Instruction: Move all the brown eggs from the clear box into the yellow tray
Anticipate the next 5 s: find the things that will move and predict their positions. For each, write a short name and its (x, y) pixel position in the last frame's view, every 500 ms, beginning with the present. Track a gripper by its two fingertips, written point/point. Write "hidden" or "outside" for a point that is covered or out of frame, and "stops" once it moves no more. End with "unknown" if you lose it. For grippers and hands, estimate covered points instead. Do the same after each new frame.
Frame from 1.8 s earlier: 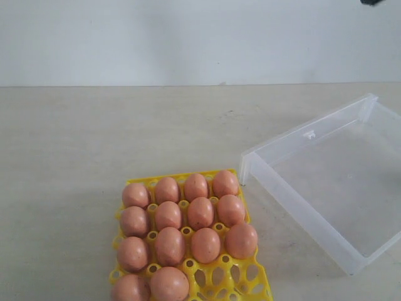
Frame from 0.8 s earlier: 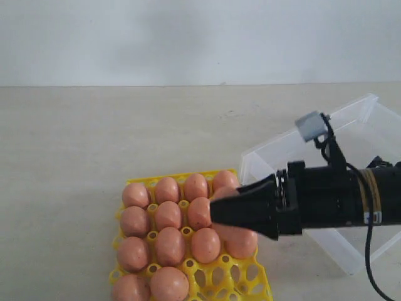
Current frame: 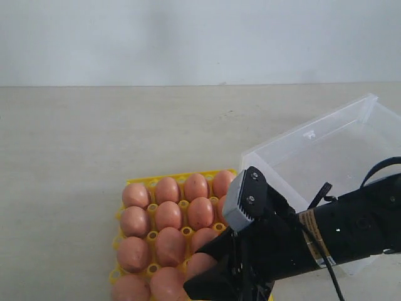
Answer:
brown egg: (202, 271) (200, 259) (205, 267) (209, 275) (212, 281) stops
robot's right gripper: (188, 289)/(197, 261) (185, 275)/(196, 248) (186, 279)/(196, 251) (183, 284)/(197, 246) (212, 112)/(213, 111) (379, 127)/(381, 127) (394, 133)/outside outside outside outside outside

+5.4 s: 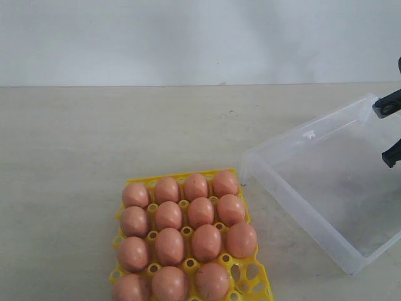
brown egg: hidden hidden (392, 166) hidden hidden hidden hidden hidden (180, 107) (243, 250) (259, 254)
robot's right gripper: outside outside outside (319, 101)/(339, 105) outside outside outside outside (182, 132)/(206, 124) (228, 260)/(247, 240) (245, 269)/(263, 245)

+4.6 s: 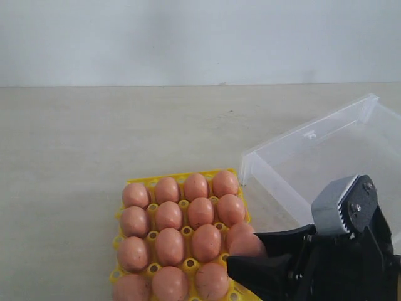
brown egg: (248, 256) (262, 253) (263, 253) (253, 263) (243, 271) (243, 272) (245, 274) stops
robot's right gripper: (231, 263)/(250, 243) (246, 262)/(265, 239) (252, 256)/(272, 233) (238, 268)/(256, 245) (228, 283)/(245, 260) (223, 292)/(246, 260) (224, 263)/(249, 235) (223, 123)/(227, 119) outside stops

